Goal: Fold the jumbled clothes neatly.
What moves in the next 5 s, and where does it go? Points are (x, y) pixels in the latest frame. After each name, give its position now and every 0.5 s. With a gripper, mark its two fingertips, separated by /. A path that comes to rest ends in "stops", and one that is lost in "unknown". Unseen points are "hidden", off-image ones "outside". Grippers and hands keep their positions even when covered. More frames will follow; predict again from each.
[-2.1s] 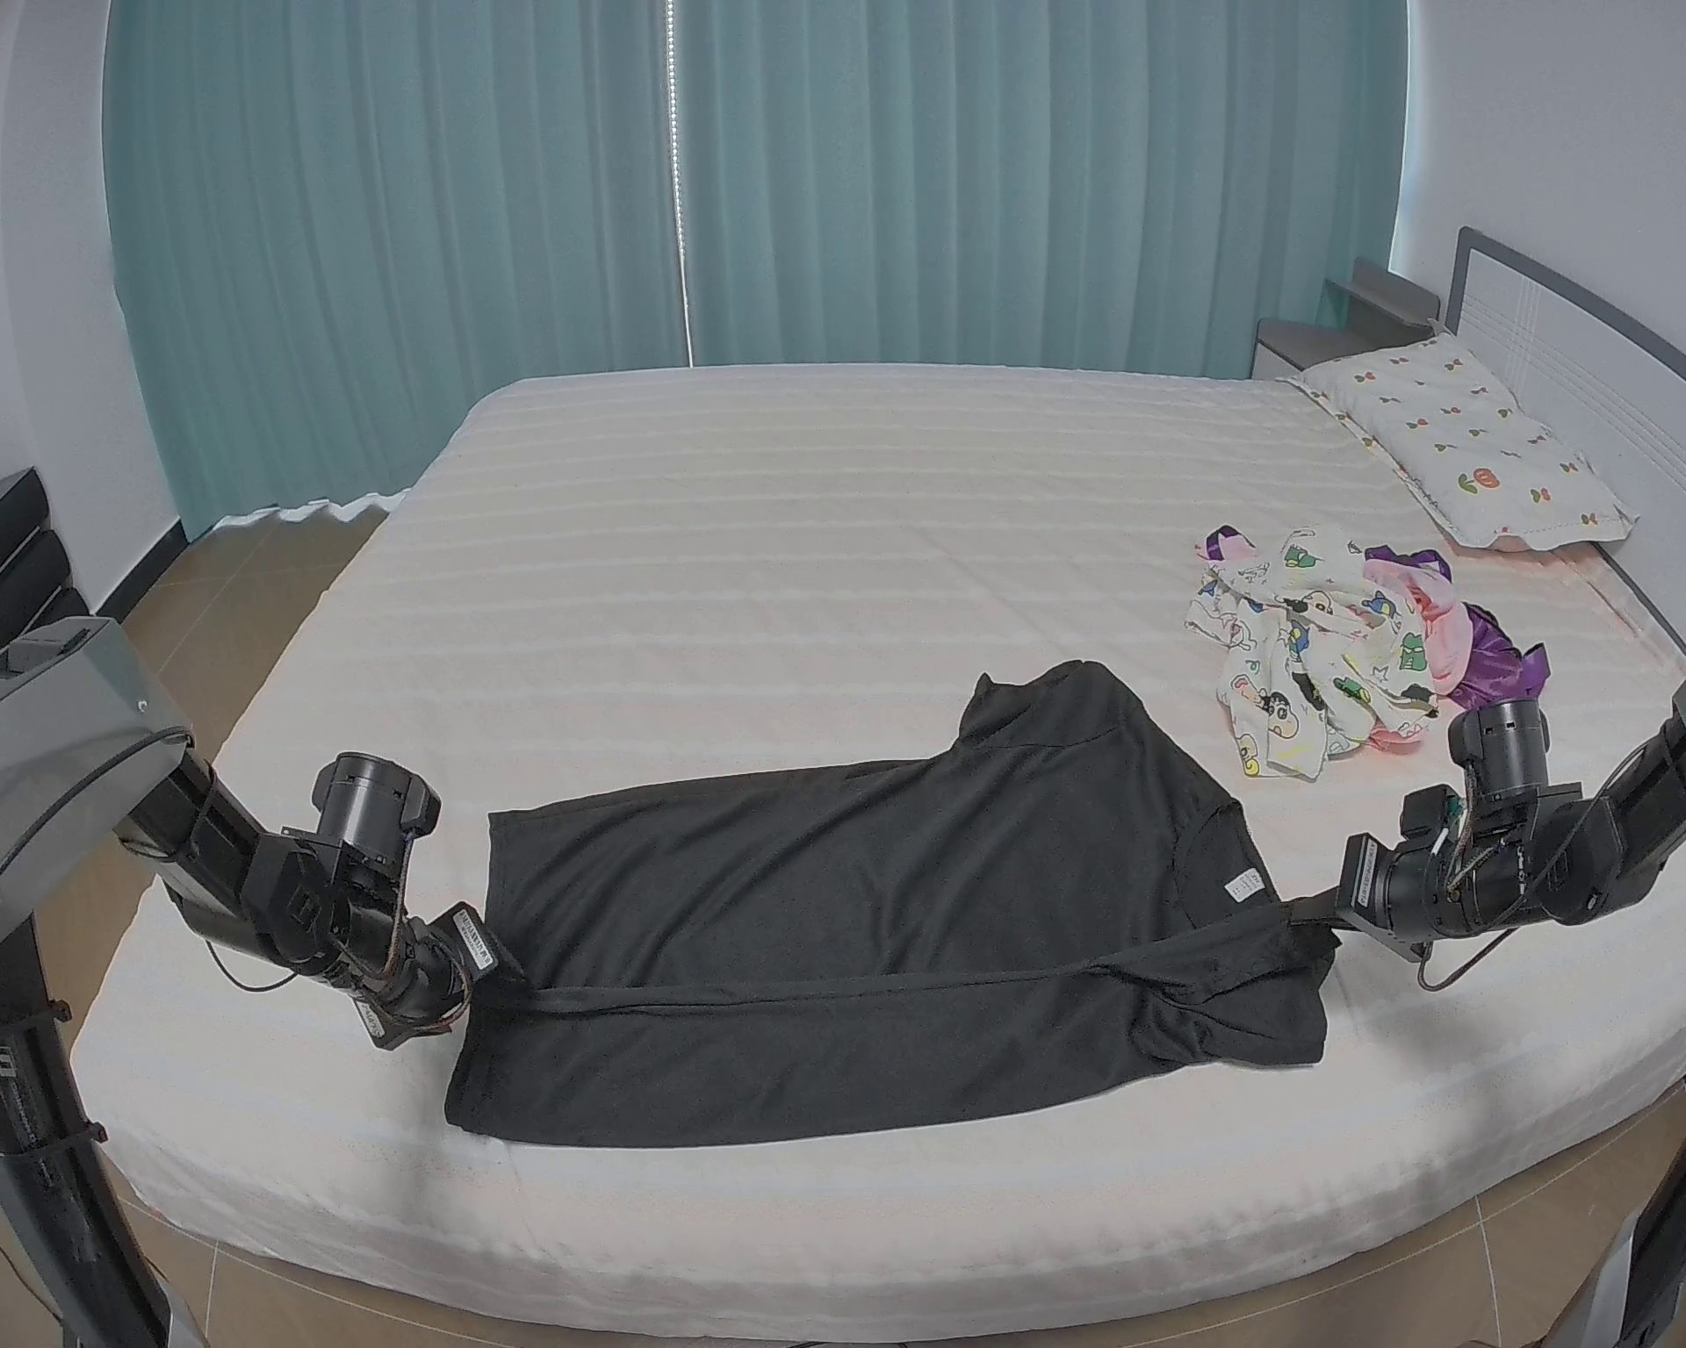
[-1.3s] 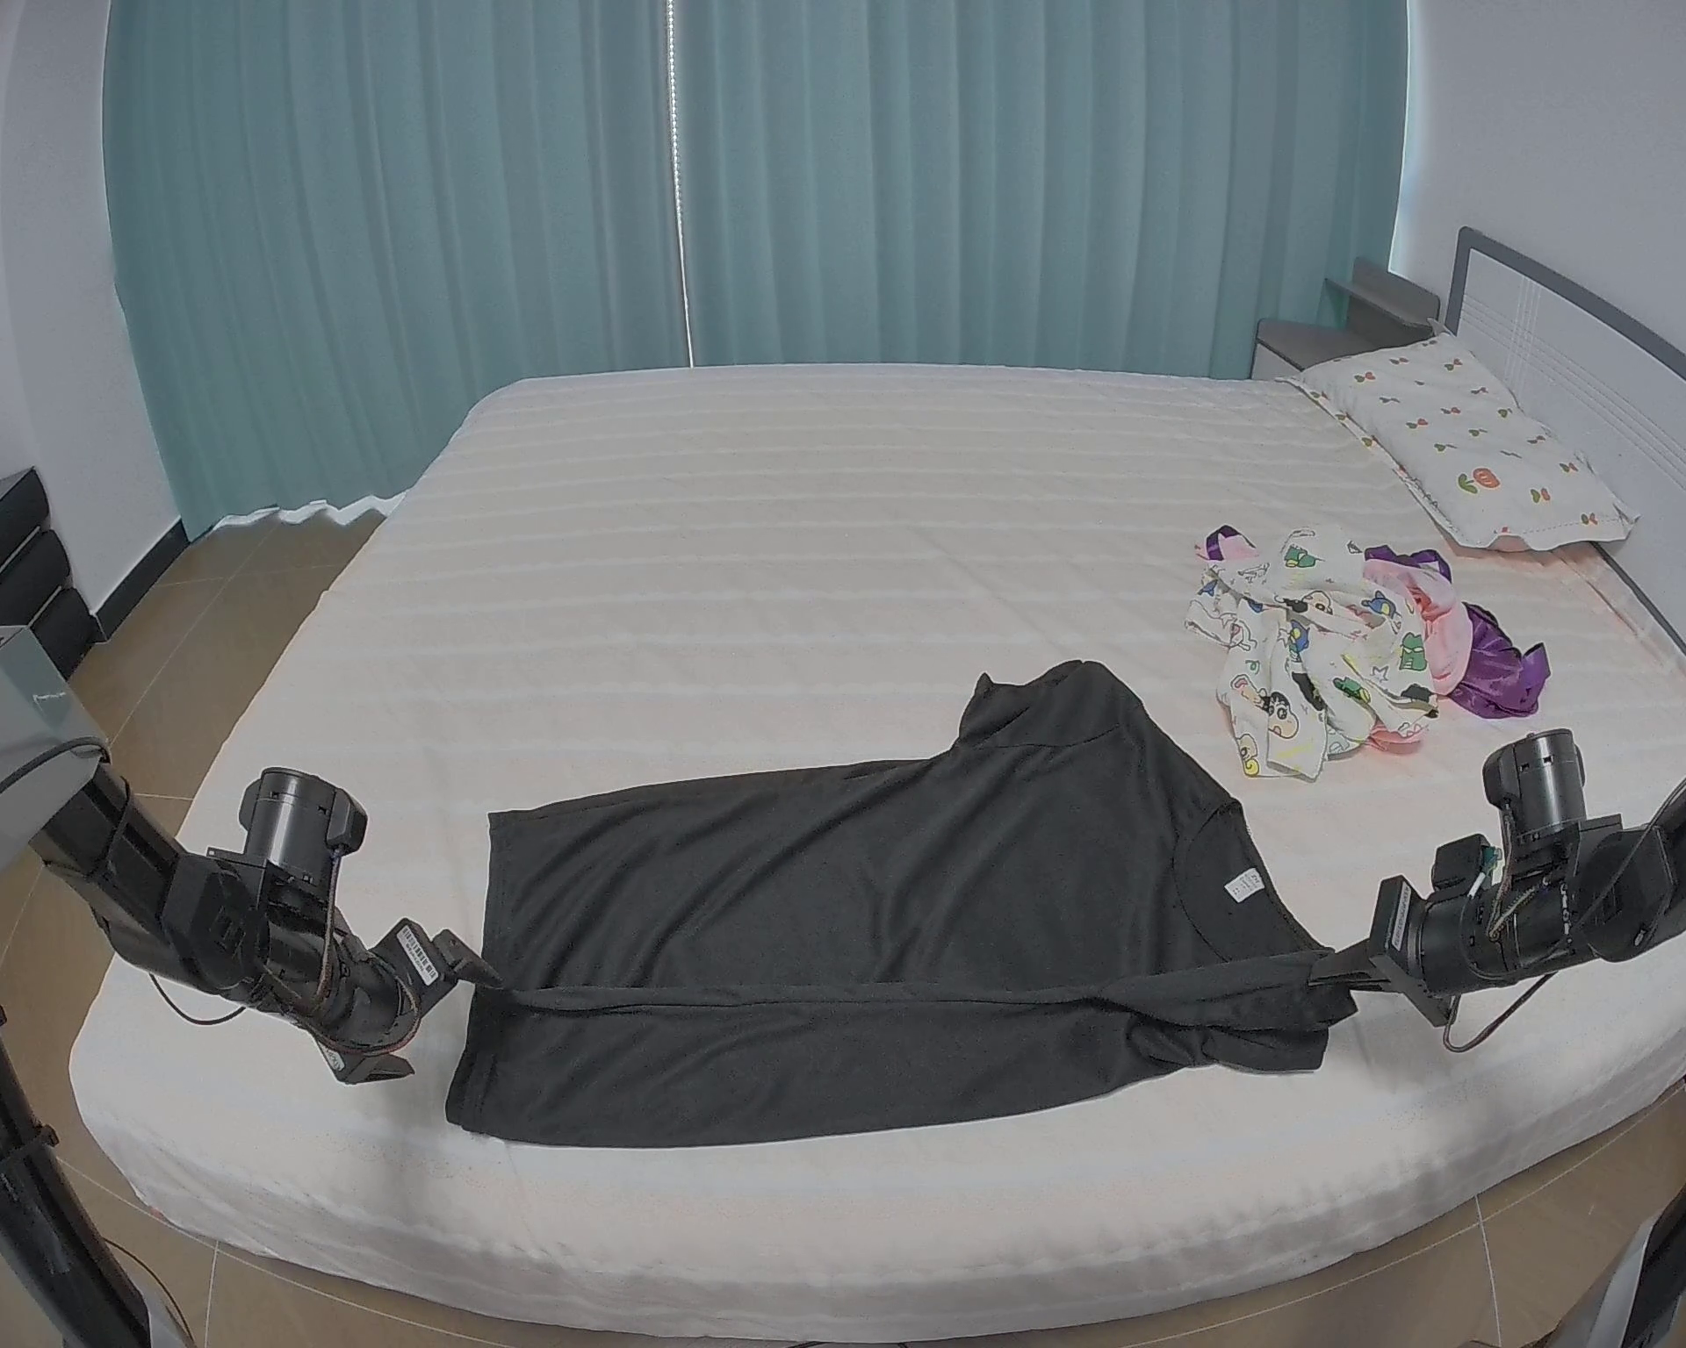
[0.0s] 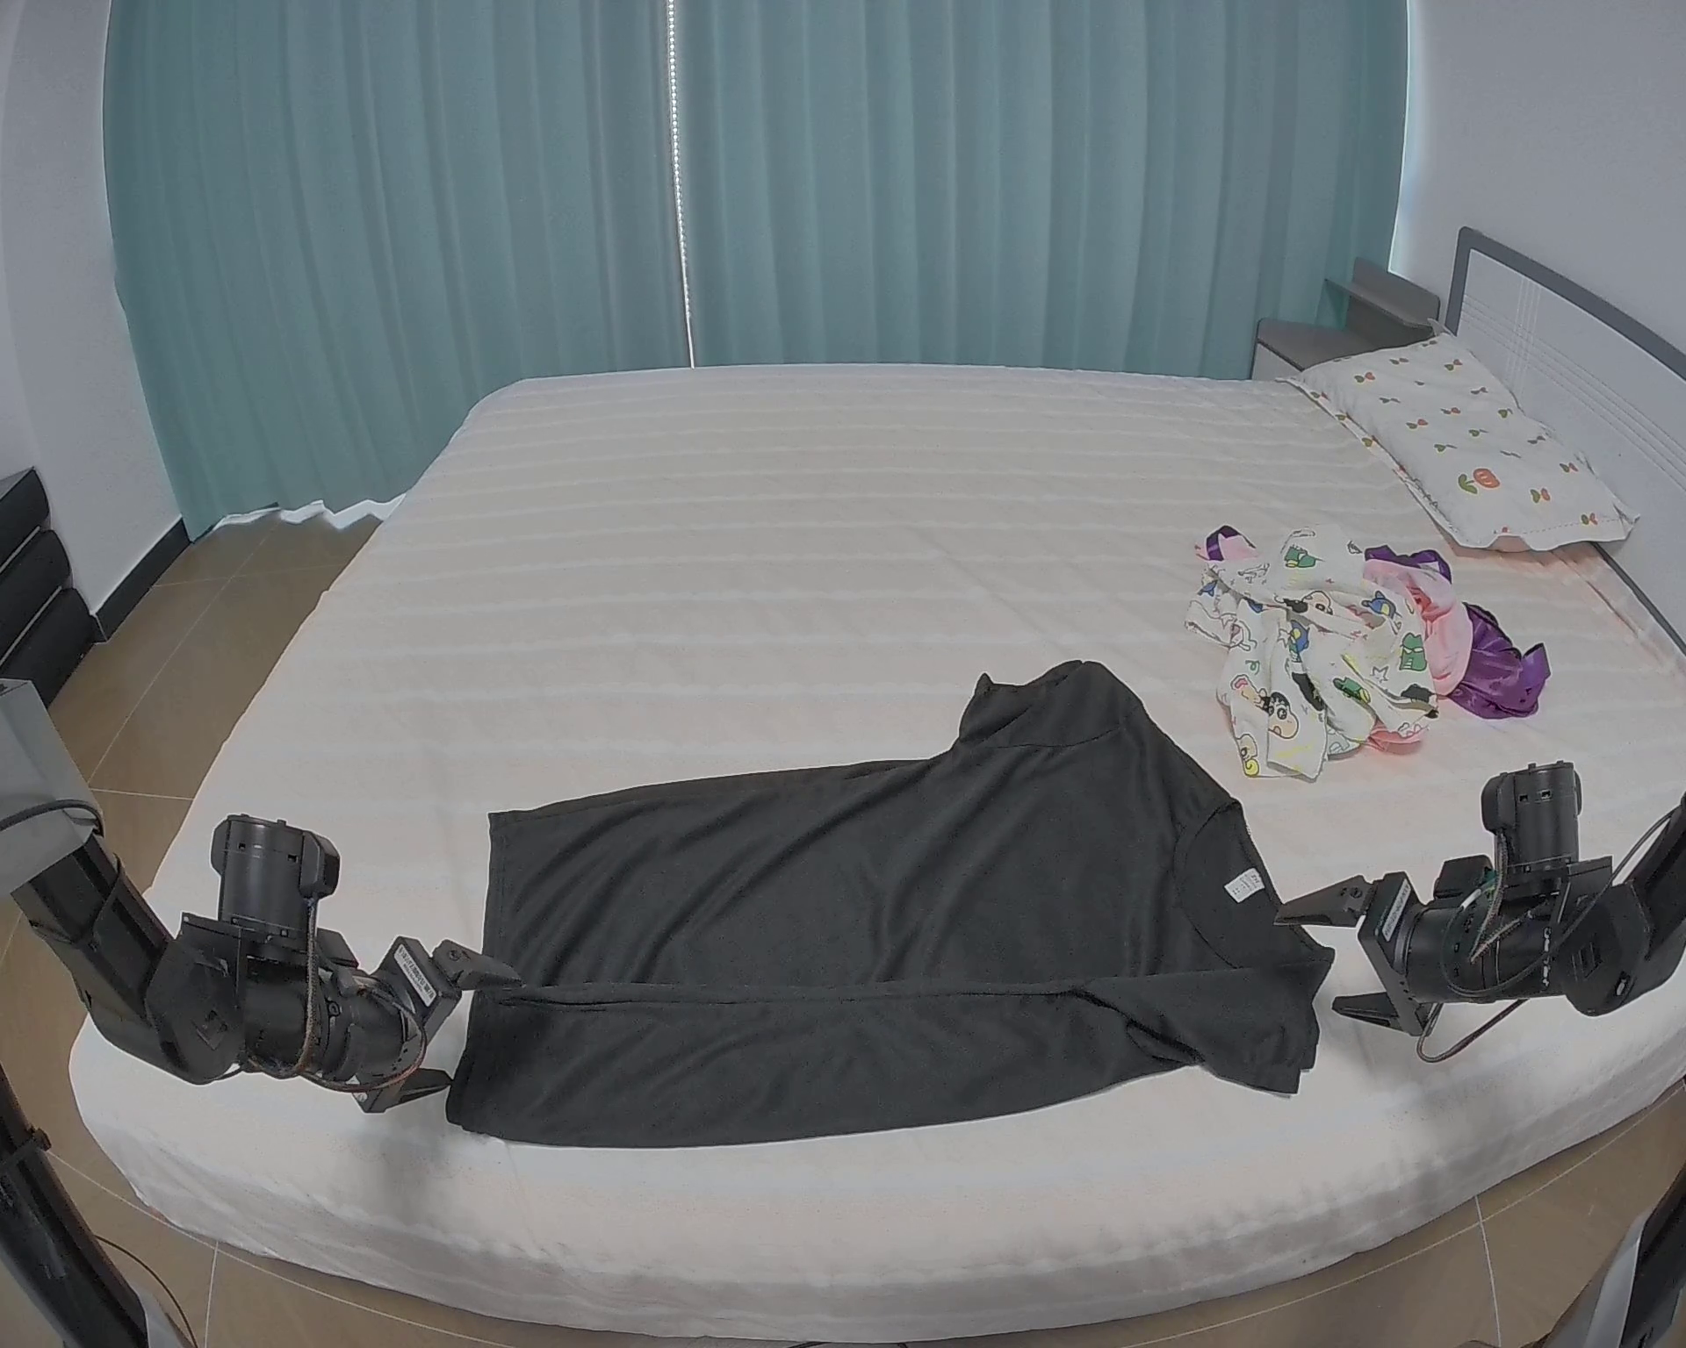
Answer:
black T-shirt: (917, 935) (906, 937) (835, 940) (831, 949) stops
robot's left gripper: (451, 1075)/(518, 980) (462, 1094)/(525, 994) (465, 1081)/(527, 978) (464, 1079)/(526, 976) (465, 1081)/(526, 978) (464, 1081)/(526, 978) (465, 1082)/(527, 979) (458, 1080)/(519, 978) (420, 1051)/(475, 951) (414, 1051)/(467, 951) (367, 1045)/(422, 951)
robot's right gripper: (1285, 911)/(1339, 996) (1294, 913)/(1342, 997) (1243, 920)/(1293, 1010) (1158, 905)/(1213, 984) (1160, 915)/(1227, 976) (1150, 946)/(1221, 1000) (1172, 985)/(1184, 995) (1201, 921)/(1205, 924) (1195, 902)/(1198, 905) (1184, 894)/(1188, 897) (1155, 865)/(1214, 924)

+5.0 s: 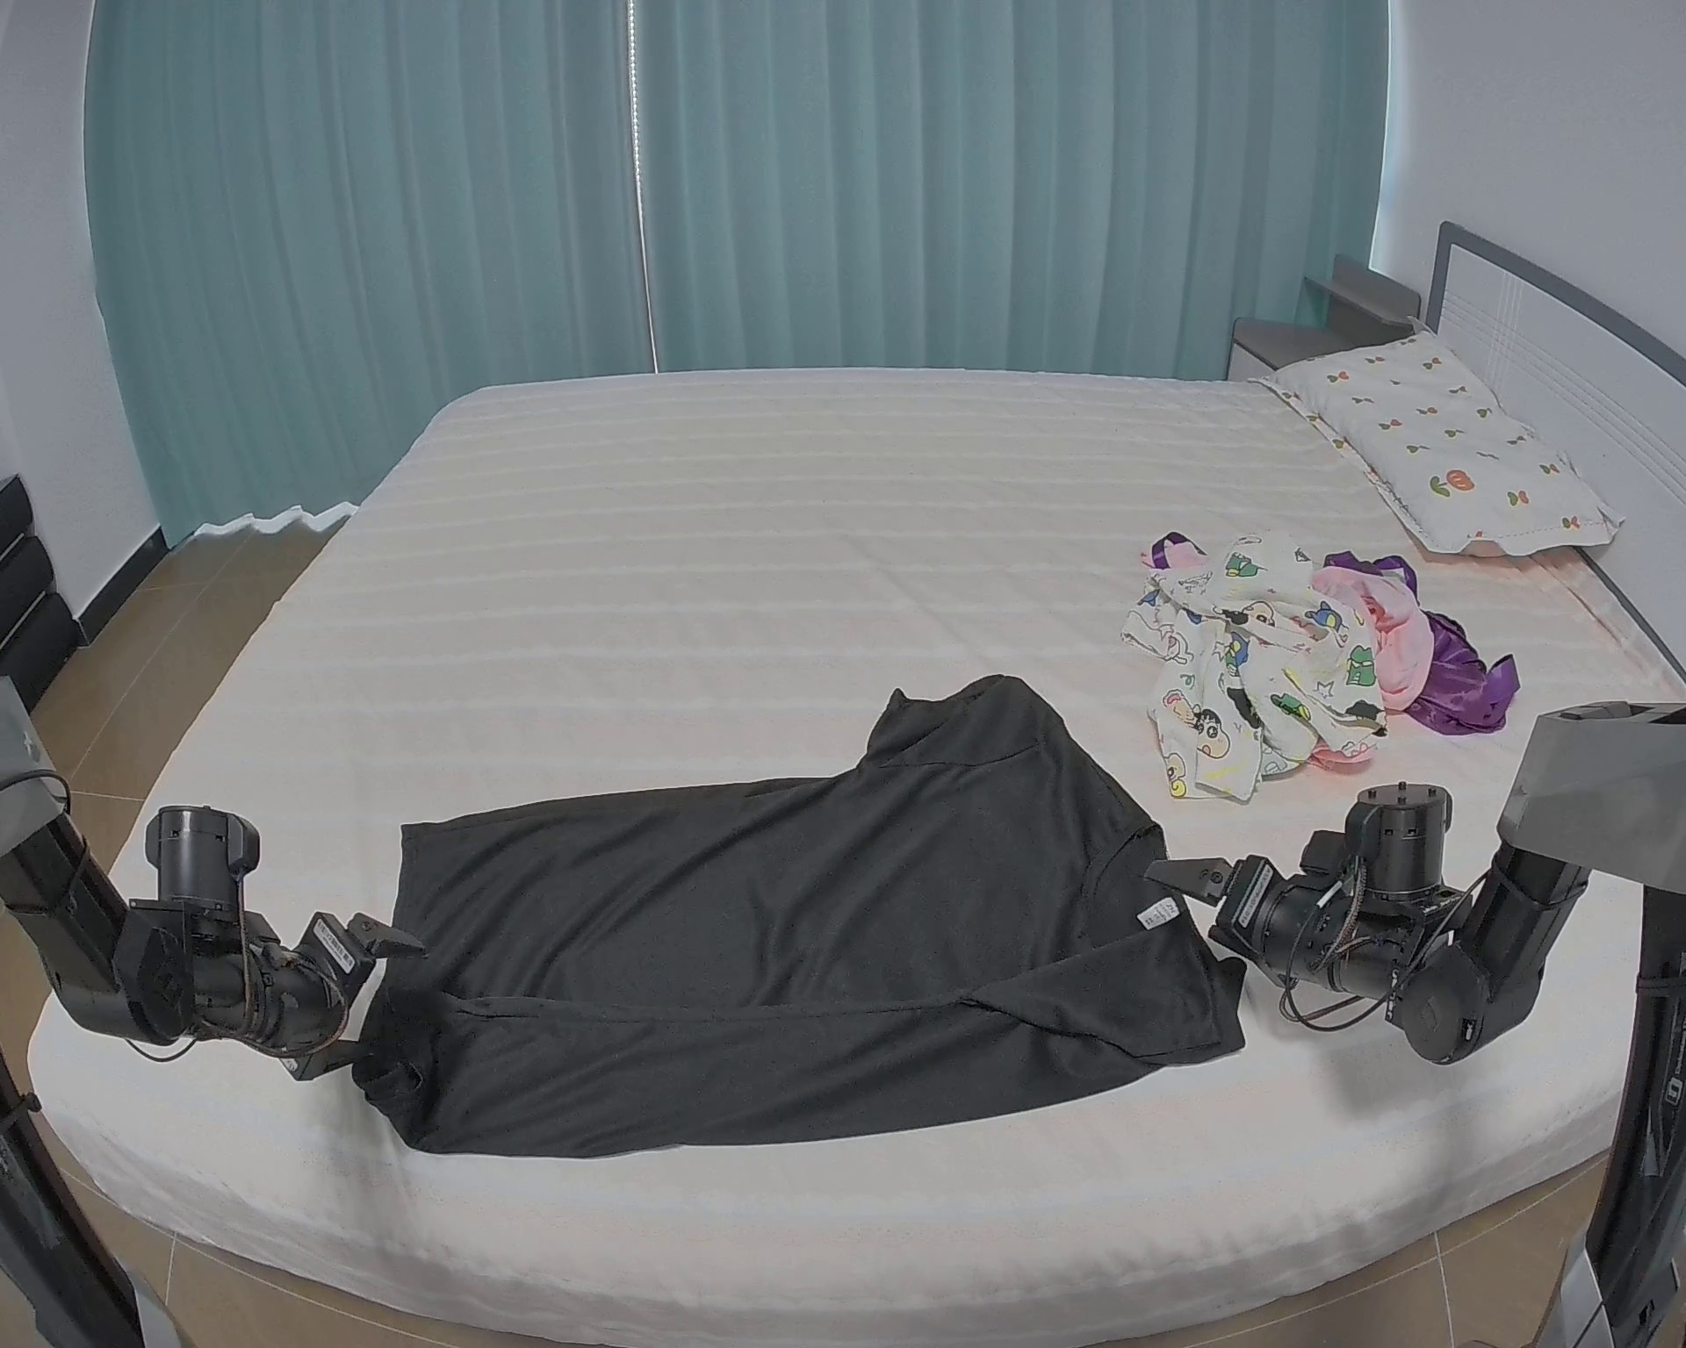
robot's left gripper: (367, 1045)/(422, 951) (407, 1023)/(460, 910) (455, 1064)/(516, 961) (387, 1082)/(455, 992) (364, 1094)/(429, 1000) (373, 1081)/(417, 969) stops
robot's right gripper: (1155, 865)/(1214, 924) (1186, 866)/(1237, 944) (1197, 893)/(1247, 974) (1197, 901)/(1248, 981) (1185, 898)/(1239, 977) (1127, 956)/(1193, 1036) (1121, 961)/(1192, 1038) (1116, 952)/(1189, 1028) (1142, 1002)/(1146, 1006) (1133, 991)/(1137, 995) (1156, 885)/(1160, 890)

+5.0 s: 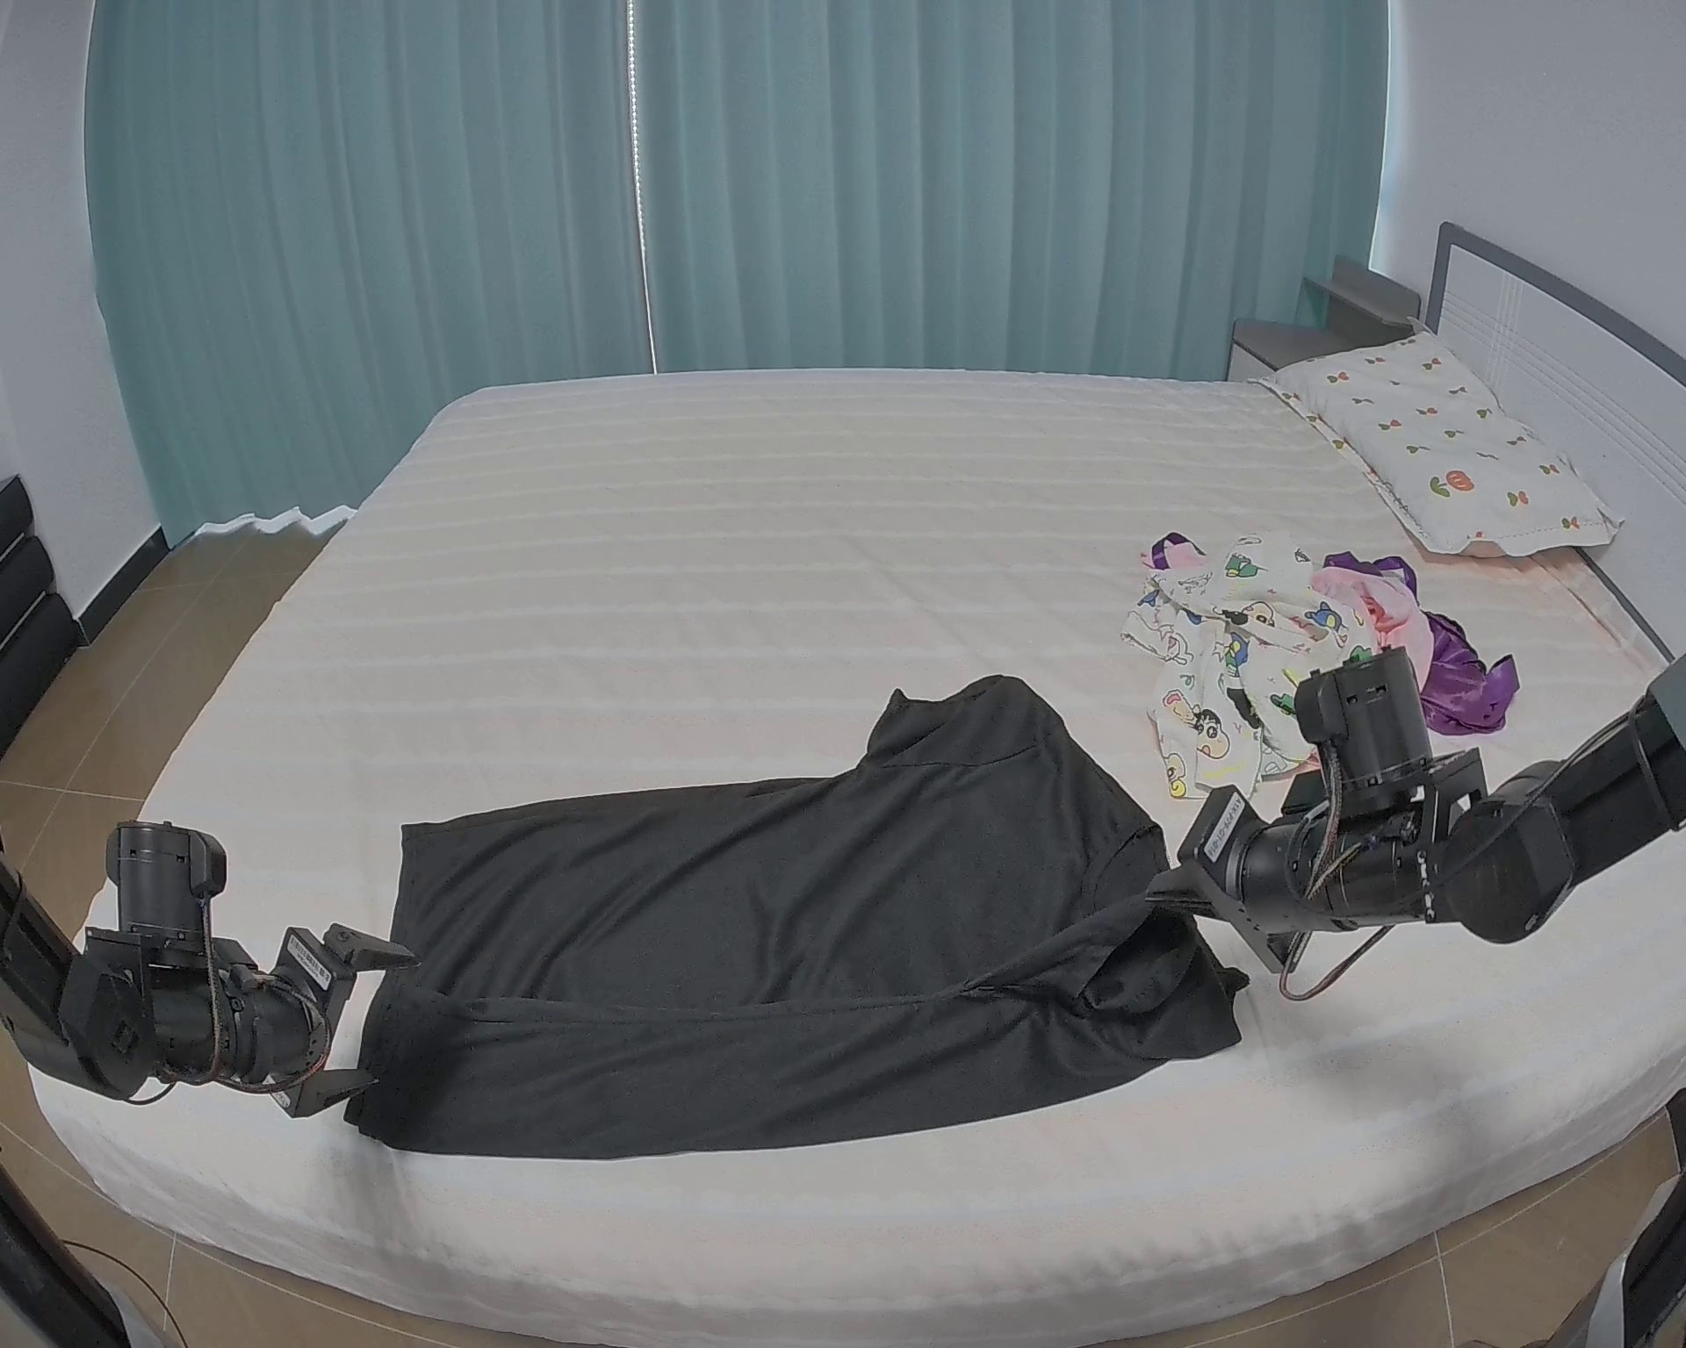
robot's right gripper: (1156, 885)/(1160, 890) (1161, 833)/(1165, 838) (1172, 888)/(1178, 892) (1145, 969)/(1262, 1015) (1109, 933)/(1213, 1006) (1060, 969)/(1154, 1045) (1048, 953)/(1139, 1029) (1065, 967)/(1163, 1042) (1047, 948)/(1143, 1024) (1043, 954)/(1137, 1026) (1045, 975)/(1134, 1039)

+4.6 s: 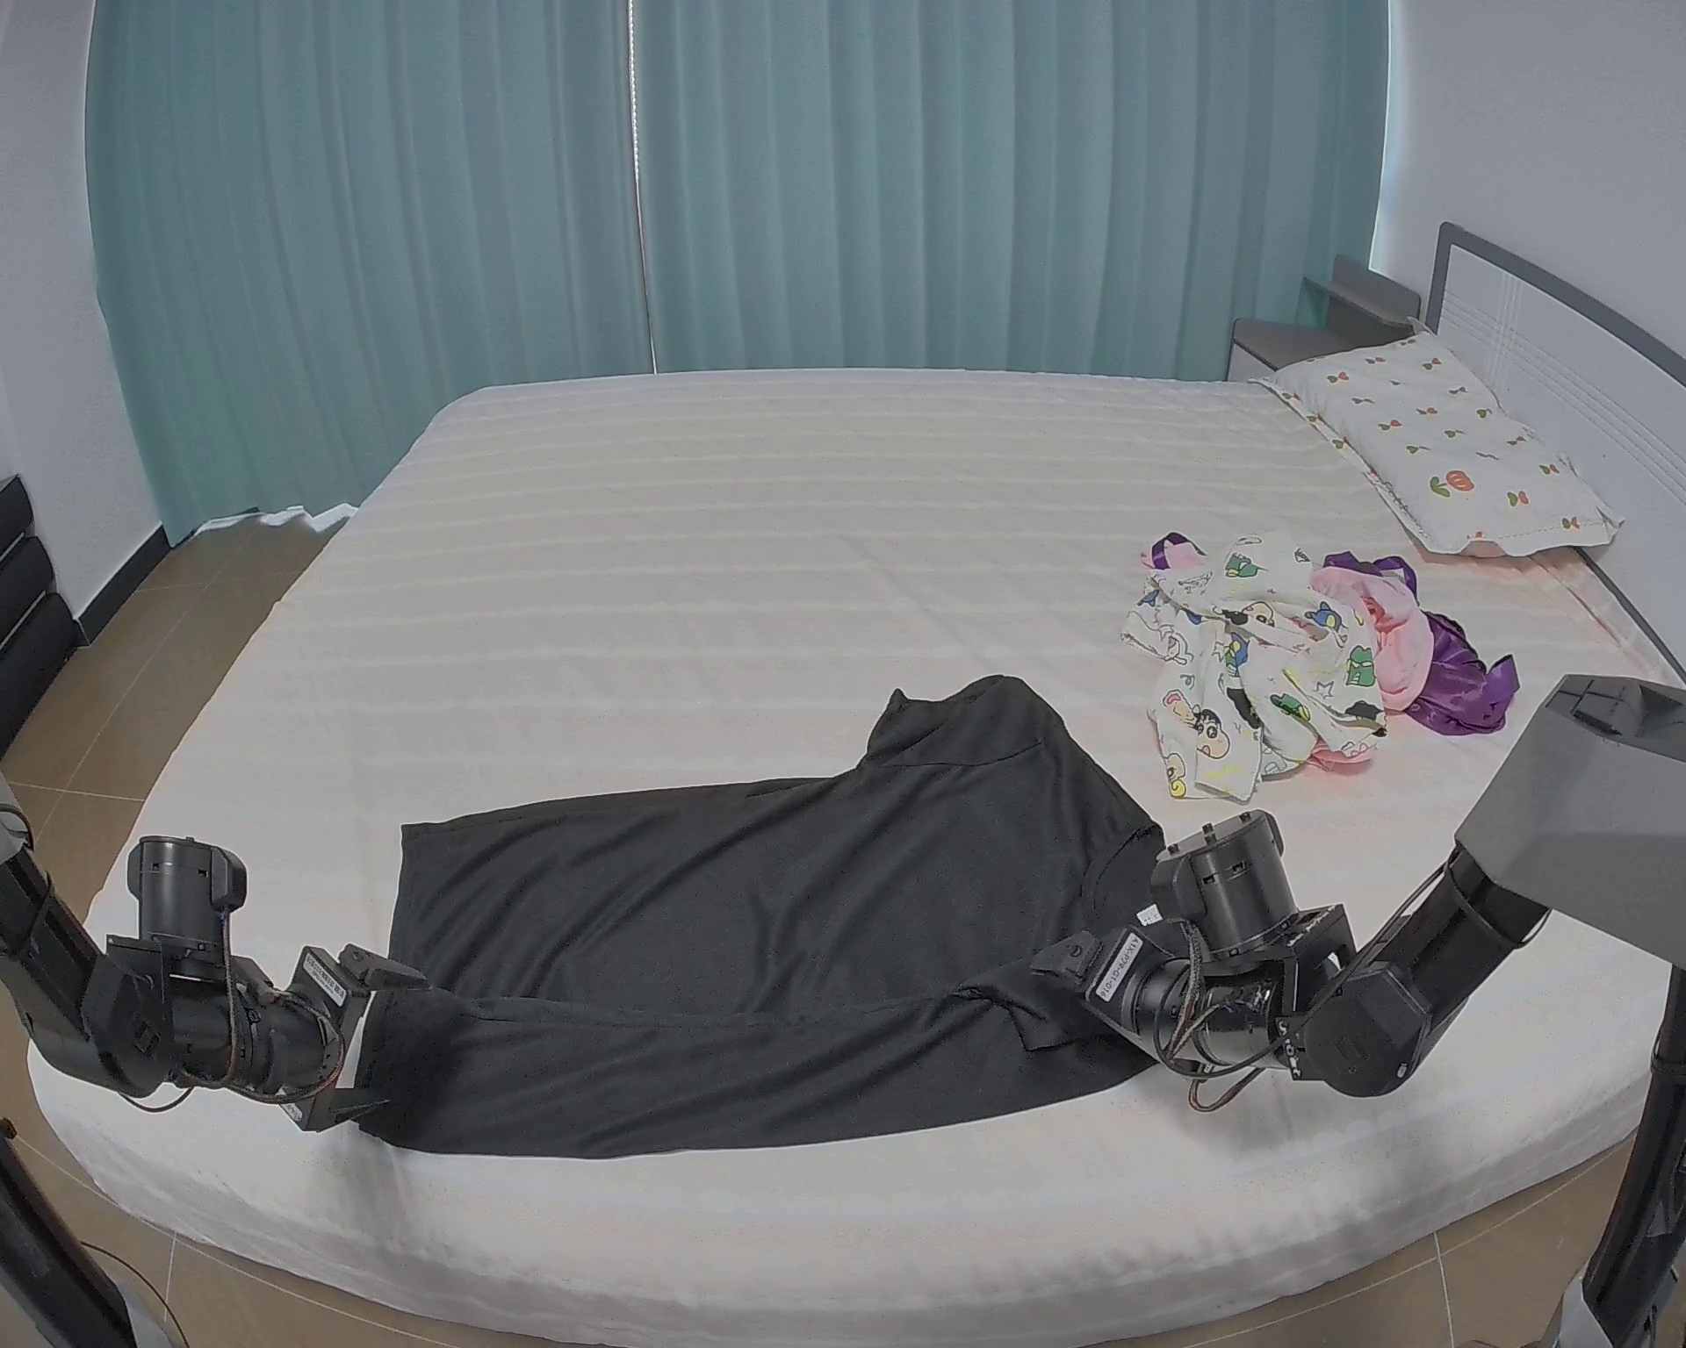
robot's left gripper: (381, 1094)/(424, 984) (381, 1094)/(424, 984) (381, 1095)/(424, 985) (381, 1095)/(424, 984) (381, 1096)/(425, 986) (382, 1097)/(425, 987) (368, 1079)/(409, 967) (352, 1065)/(390, 952) (329, 1029)/(401, 957) (361, 1042)/(457, 1006) (374, 1049)/(470, 1018)
robot's right gripper: (1044, 957)/(1139, 1029) (1063, 989)/(1124, 1033) (1103, 996)/(1108, 1000) (1123, 946)/(1129, 950) (1134, 917)/(1141, 921) (1092, 908)/(1219, 970) (1063, 887)/(1169, 953) (1104, 914)/(1192, 988) (1154, 905)/(1226, 988) (1169, 939)/(1242, 1017) (1170, 942)/(1244, 1020)

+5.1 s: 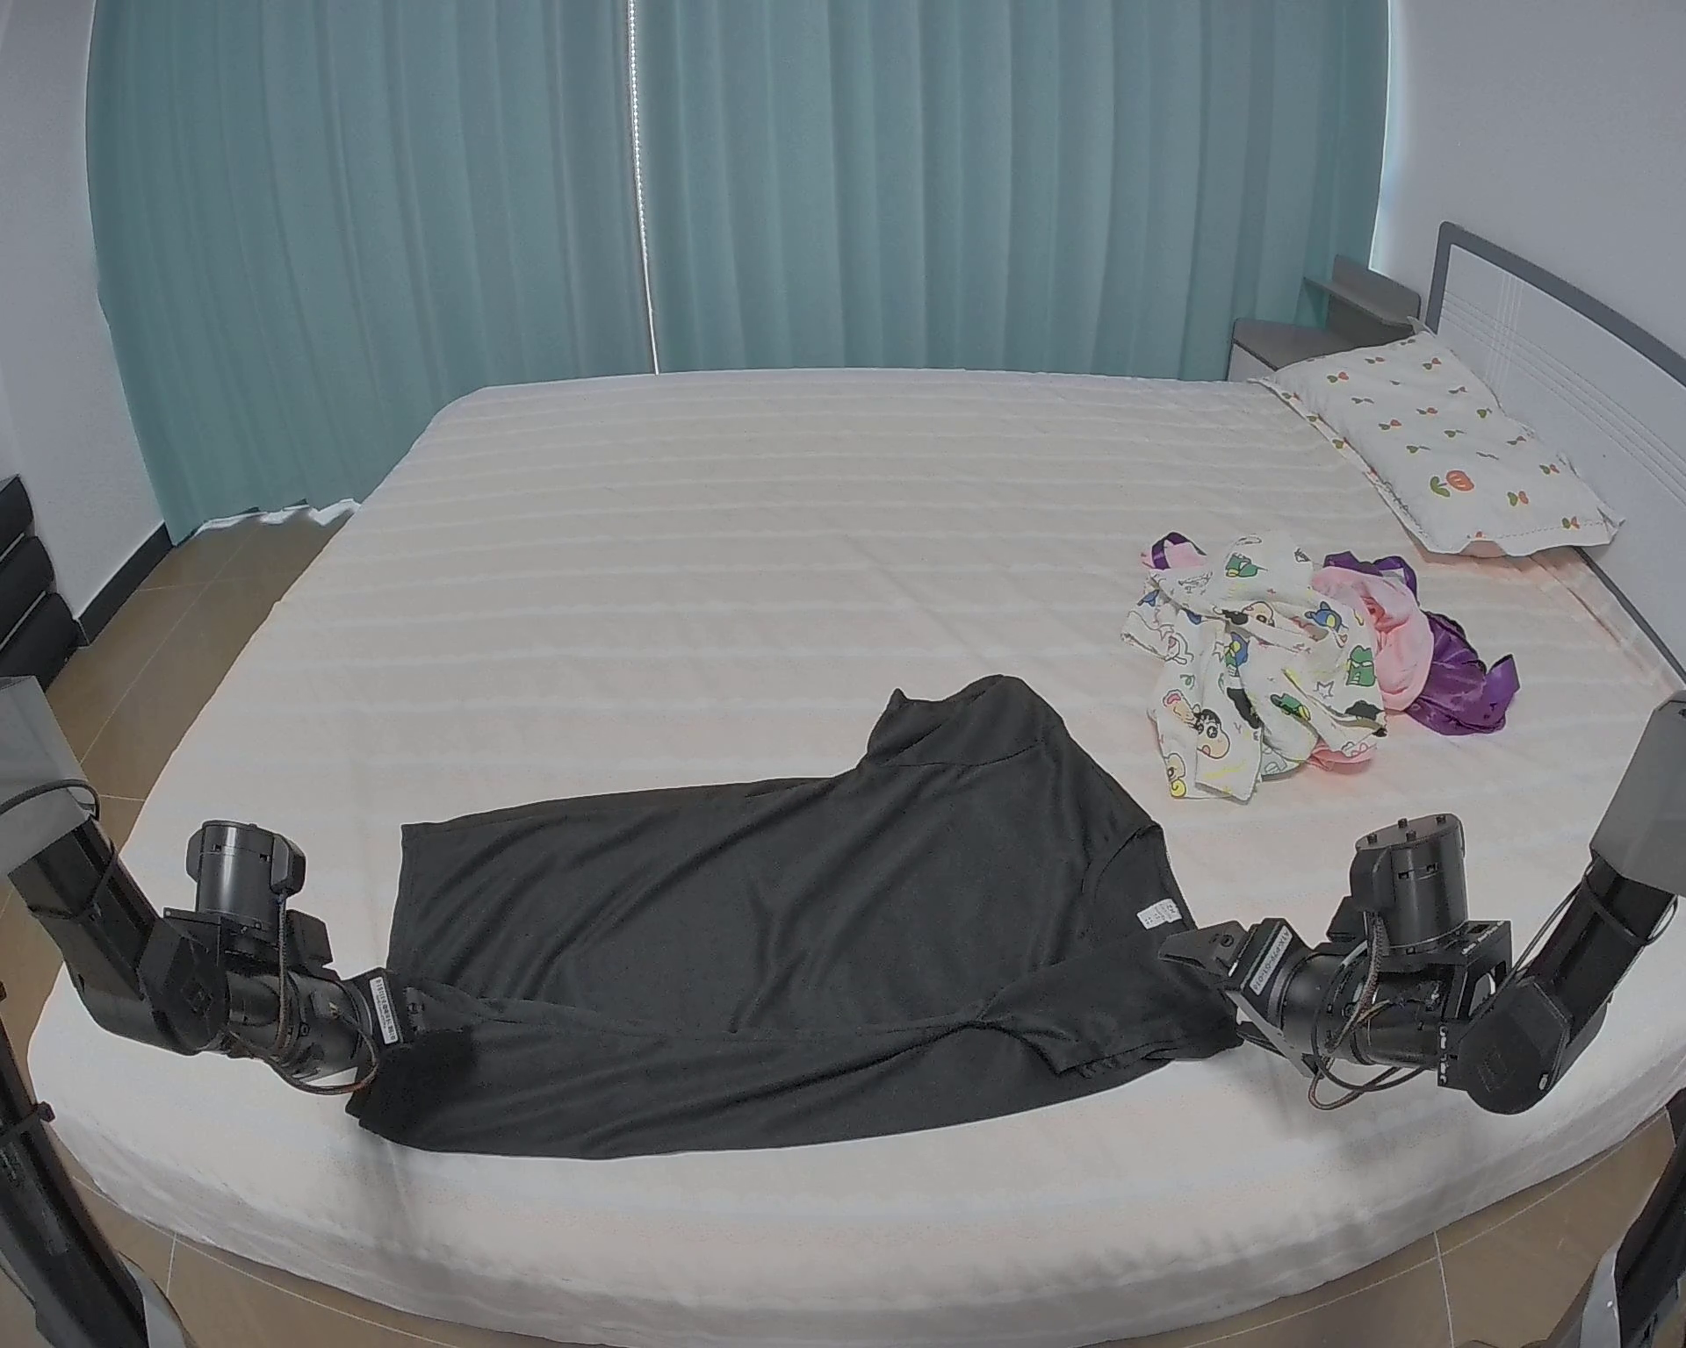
robot's left gripper: (378, 1050)/(458, 1023) (382, 1057)/(387, 1055) (364, 1072)/(369, 1070) (319, 1052)/(411, 1012) (368, 996)/(459, 952) (389, 1024)/(481, 988) (429, 1026)/(438, 1022) (417, 1029)/(423, 1026) (418, 1027)/(424, 1023) (417, 1023)/(423, 1019) (410, 1014)/(416, 1010)
robot's right gripper: (1170, 943)/(1244, 1020) (1167, 947)/(1241, 1024) (1166, 949)/(1240, 1026) (1166, 952)/(1240, 1029) (1164, 958)/(1239, 1034) (1161, 959)/(1236, 1034) (1161, 951)/(1236, 1025) (1151, 913)/(1235, 961) (1108, 899)/(1190, 933) (1141, 938)/(1145, 940) (1154, 891)/(1158, 893)

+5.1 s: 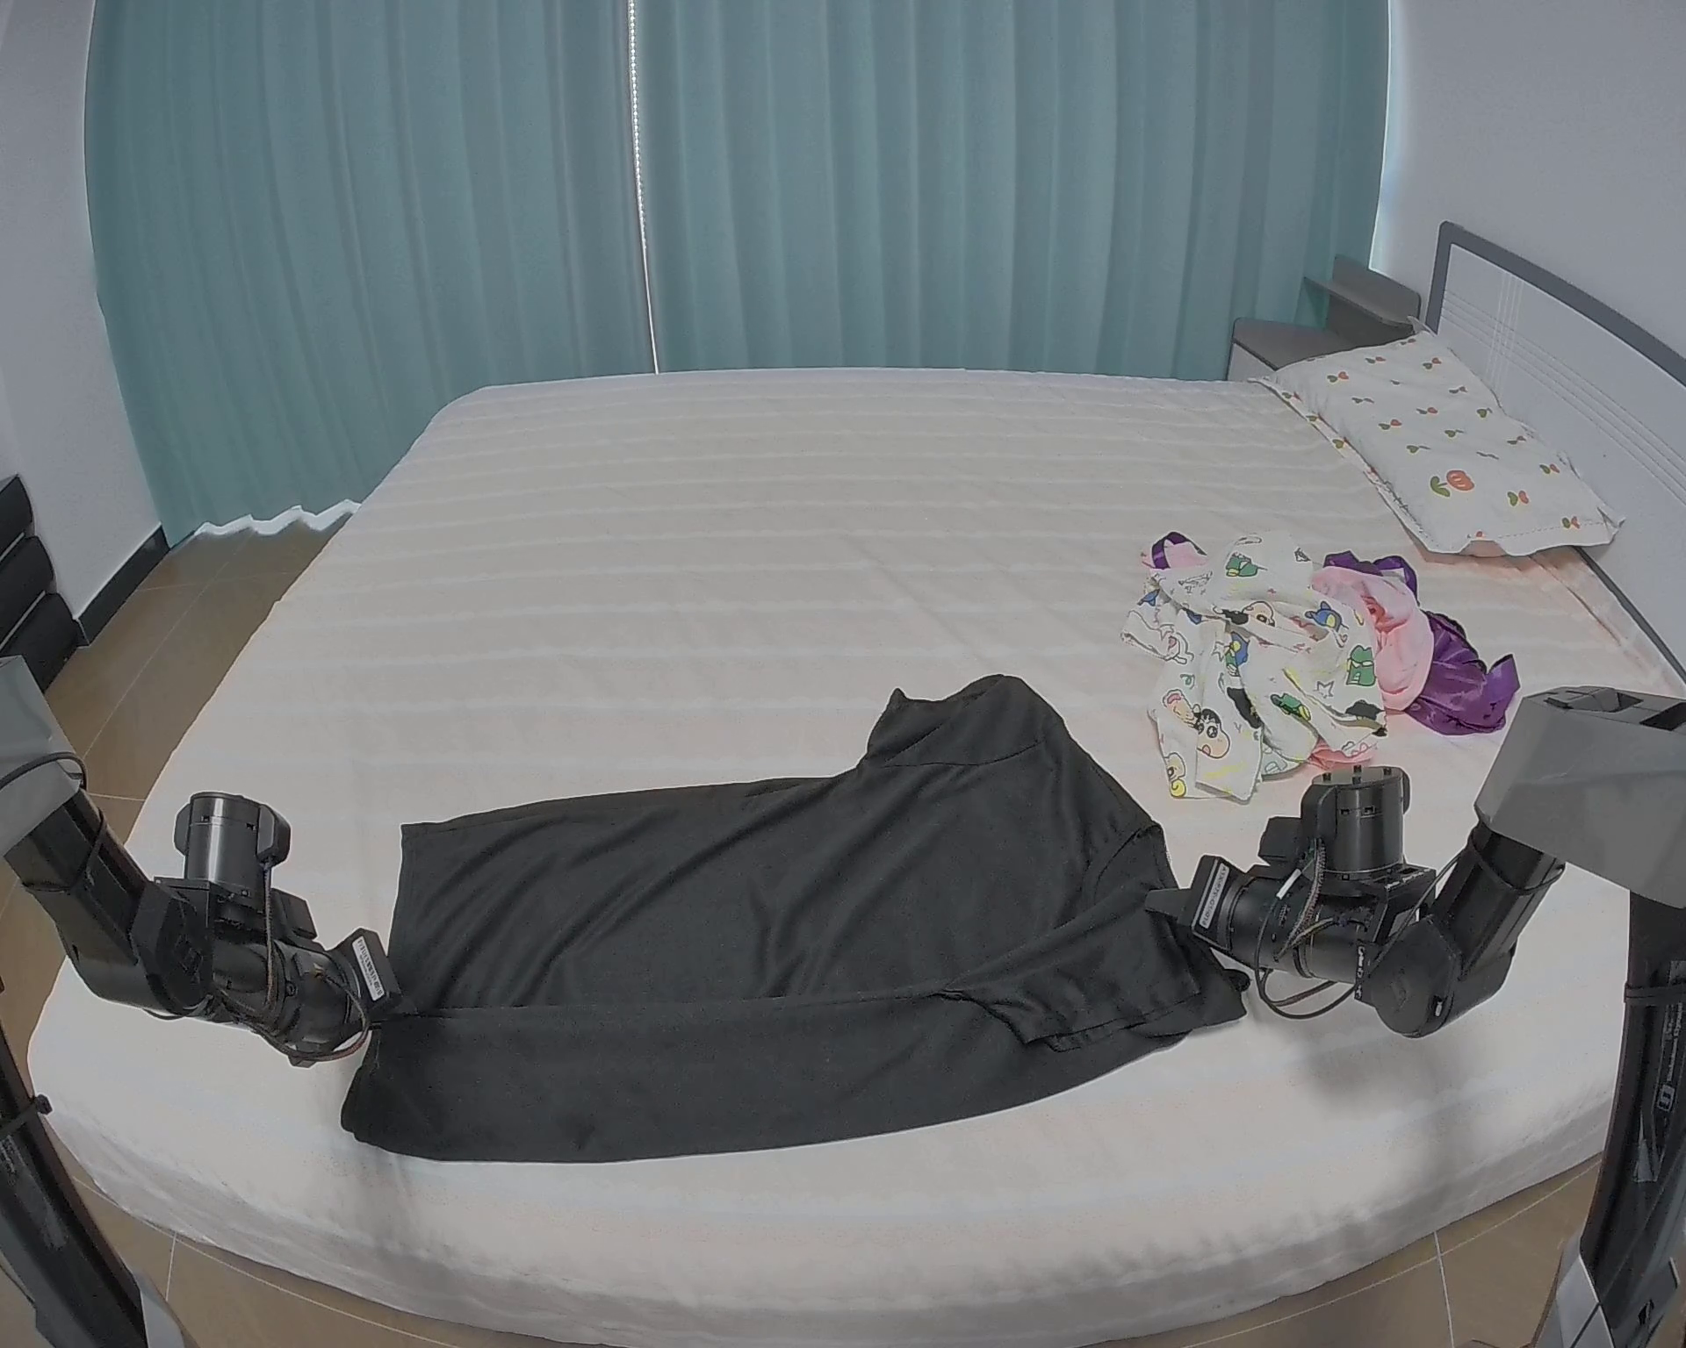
black T-shirt: (811, 943) (811, 943) (811, 943) (814, 943) (833, 935) (846, 958) (846, 988) (846, 1018) stops
robot's left gripper: (408, 1015)/(415, 1010) (408, 1025)/(414, 1021) (369, 1048)/(450, 985) (330, 1040)/(406, 965) (319, 1036)/(392, 957) (326, 1037)/(397, 955) (325, 1017)/(395, 936) (346, 940)/(415, 861) (399, 913)/(467, 843) (419, 920)/(467, 871) (436, 898)/(440, 894)
robot's right gripper: (1154, 893)/(1158, 895) (1151, 902)/(1155, 905) (1127, 861)/(1199, 914) (1196, 858)/(1250, 945) (1200, 870)/(1254, 958) (1194, 876)/(1249, 963) (1193, 882)/(1248, 968) (1188, 885)/(1244, 970) (1178, 889)/(1236, 973) (1180, 884)/(1238, 968) (1159, 770)/(1227, 839)

